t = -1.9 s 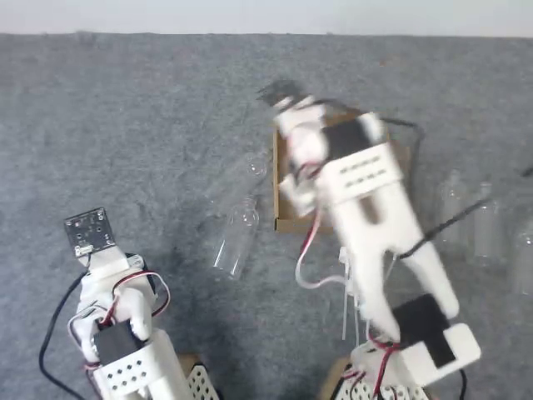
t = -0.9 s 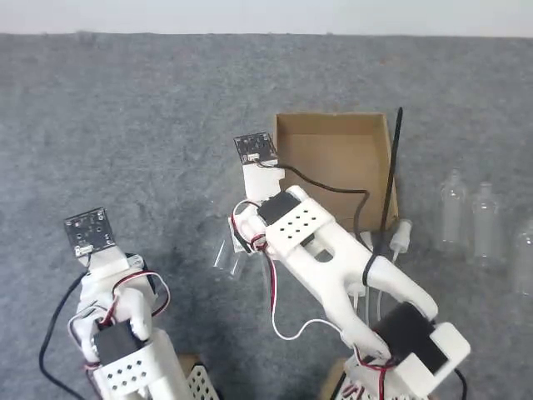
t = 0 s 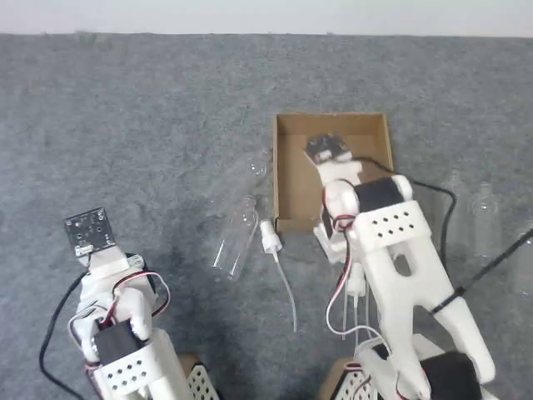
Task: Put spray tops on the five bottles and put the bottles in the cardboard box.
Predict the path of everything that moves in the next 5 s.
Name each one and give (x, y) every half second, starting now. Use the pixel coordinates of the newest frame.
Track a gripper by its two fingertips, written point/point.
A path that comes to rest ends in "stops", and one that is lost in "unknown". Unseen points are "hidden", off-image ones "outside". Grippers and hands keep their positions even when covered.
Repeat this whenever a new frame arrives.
white spray top: (356, 298) (356, 298) (356, 298) (351, 297) (338, 295) (308, 279) (276, 262) (261, 261) (260, 267) stops
white spray top: (366, 267) (366, 267) (366, 267) (361, 267) (353, 267) (349, 267) stops
white spray top: (346, 268) (346, 268) (346, 268) (340, 268) (324, 268) (311, 267) (306, 267) stops
right gripper: (334, 244)/(355, 237) (344, 274)/(365, 265) (346, 278)/(365, 270) (341, 279)/(358, 271) (327, 278)/(341, 269) (294, 262)/(308, 252) (261, 245)/(275, 236) (246, 242)/(262, 232) (247, 230)/(268, 219) (293, 233)/(314, 224) (327, 247)/(347, 241)

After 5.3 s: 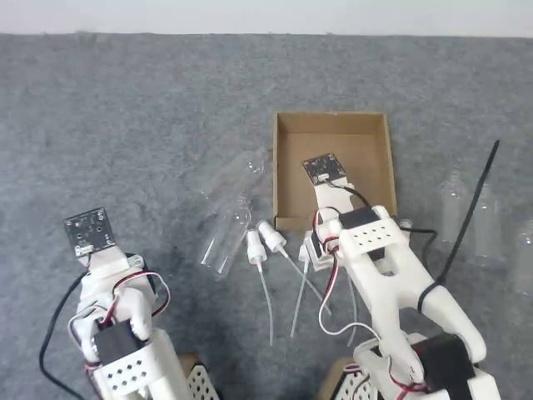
cardboard box: (334, 171) (334, 170) (334, 169) (336, 168) (337, 168) (337, 168) (336, 168) (336, 168) (329, 169) (331, 172) (342, 178)
white spray top: (348, 267) (323, 251) (298, 239) (273, 238) (247, 236) (237, 235) stops
clear plastic bottle: (226, 238) (226, 238) (225, 238) (219, 237) (214, 236) stops
right gripper: (331, 250)/(351, 245) (308, 235)/(325, 229) (285, 223)/(300, 216) (264, 221)/(282, 216) (244, 220)/(264, 215) (308, 205)/(328, 200) (427, 182)/(448, 177) (373, 171)/(398, 165) (380, 180)/(394, 176) (385, 198)/(395, 195) (402, 211)/(413, 207)

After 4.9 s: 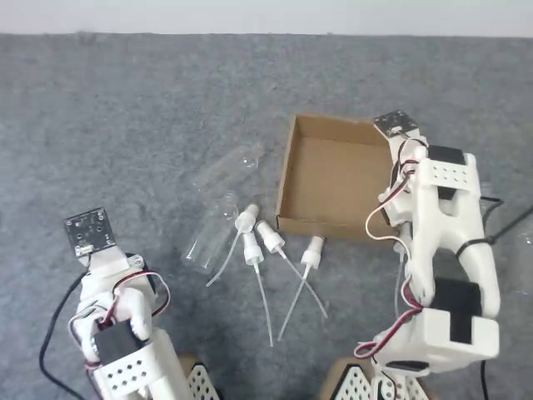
clear plastic bottle: (211, 235) (211, 235) (211, 235) (211, 235) (211, 235) (211, 235) (211, 235) (211, 235) (211, 235) (204, 236) (199, 238)
left gripper: (122, 262)/(130, 258) (122, 262)/(130, 258) (122, 262)/(130, 258) (122, 262)/(130, 258) (122, 262)/(130, 258) (129, 264)/(139, 265) (173, 223)/(199, 236) (221, 201)/(256, 223) (236, 203)/(266, 224) (234, 208)/(262, 226) (232, 212)/(254, 226)
right gripper: (395, 212)/(405, 208) (430, 206)/(446, 203) (464, 201)/(488, 198) outside (502, 260)/(531, 250) (494, 252)/(531, 260) (493, 261)/(530, 270) (493, 265)/(530, 273) stops

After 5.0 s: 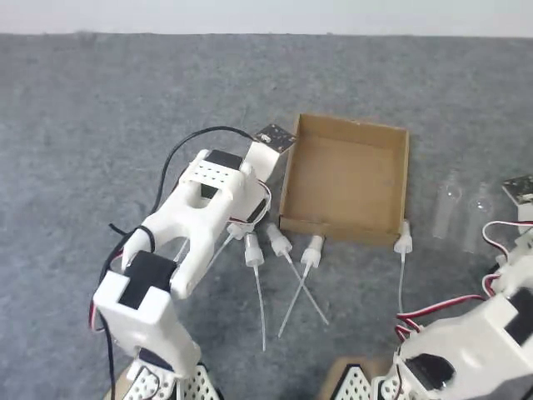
white spray top: (230, 238) (229, 236) (212, 198) (194, 207) (176, 216) (172, 218) (171, 216) (164, 197) (144, 151) (121, 115) (147, 113)
clear plastic bottle: hidden hidden hidden hidden (519, 262) hidden hidden hidden hidden (272, 206) (241, 234)
left gripper: (232, 212)/(254, 226) (232, 213)/(247, 223) (216, 170)/(232, 176) (194, 179)/(211, 183) (172, 187)/(189, 189) (167, 189)/(185, 191) (165, 187)/(182, 188) (155, 167)/(174, 166) (127, 123)/(152, 119) (94, 95)/(128, 89) (121, 91)/(153, 83)
right gripper: (491, 267)/(528, 276) (491, 267)/(528, 276) (491, 267)/(528, 276) (494, 254)/(530, 260) (497, 240)/(531, 244) (491, 246)/(527, 256) (487, 251)/(524, 264) (474, 211)/(505, 224) (396, 160)/(431, 157) (241, 209)/(273, 184) (210, 239)/(241, 209)

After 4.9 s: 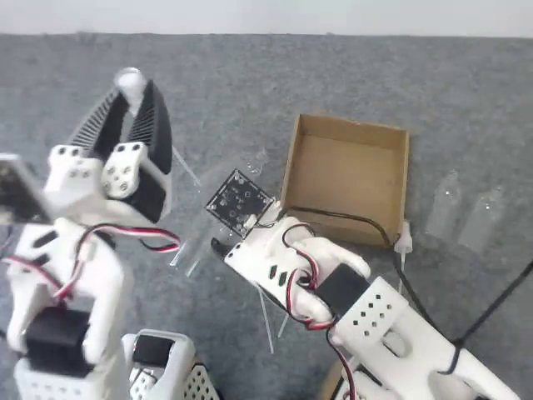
white spray top: (145, 110) (157, 127) (179, 146) (203, 160) (217, 170) (244, 120) (217, 125) (230, 123) (240, 126) (271, 123) (299, 107)
clear plastic bottle: (242, 235) (236, 231) (236, 231) (236, 222) (238, 211) (256, 160) (233, 162) (243, 160) (252, 163) (277, 158) (301, 141)
left gripper: (118, 88)/(151, 80) (133, 103)/(162, 97) (161, 123)/(186, 119) (189, 138)/(213, 138) (158, 125)/(197, 127) (187, 170)/(235, 184) (200, 180)/(250, 204) (202, 179)/(254, 205) (202, 177)/(254, 204) (202, 178)/(256, 198) (202, 180)/(225, 189)
right gripper: (212, 240)/(242, 210) (203, 233)/(235, 204) (203, 234)/(235, 204) (206, 218)/(228, 179) (204, 202)/(235, 174) (223, 147)/(260, 125) (201, 156)/(241, 133) (213, 153)/(251, 133) (223, 155)/(261, 136) (245, 144)/(288, 127) (277, 121)/(316, 113)

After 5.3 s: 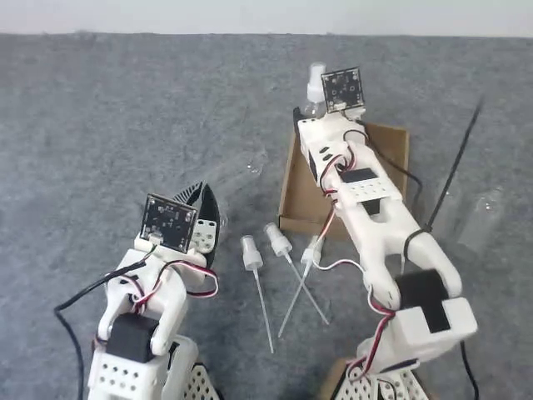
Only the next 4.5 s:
white spray top: (316, 97) (316, 101) (317, 102) (319, 102) (318, 102) (317, 103) (320, 105) (322, 108) stops
right gripper: (297, 107)/(332, 105) (296, 110)/(332, 107) (297, 112)/(335, 109) (300, 111)/(343, 108) (299, 111)/(347, 107) (298, 112)/(349, 107) (300, 108)/(354, 103) (304, 97)/(359, 92) (320, 125)/(375, 118) (400, 191)/(453, 190)

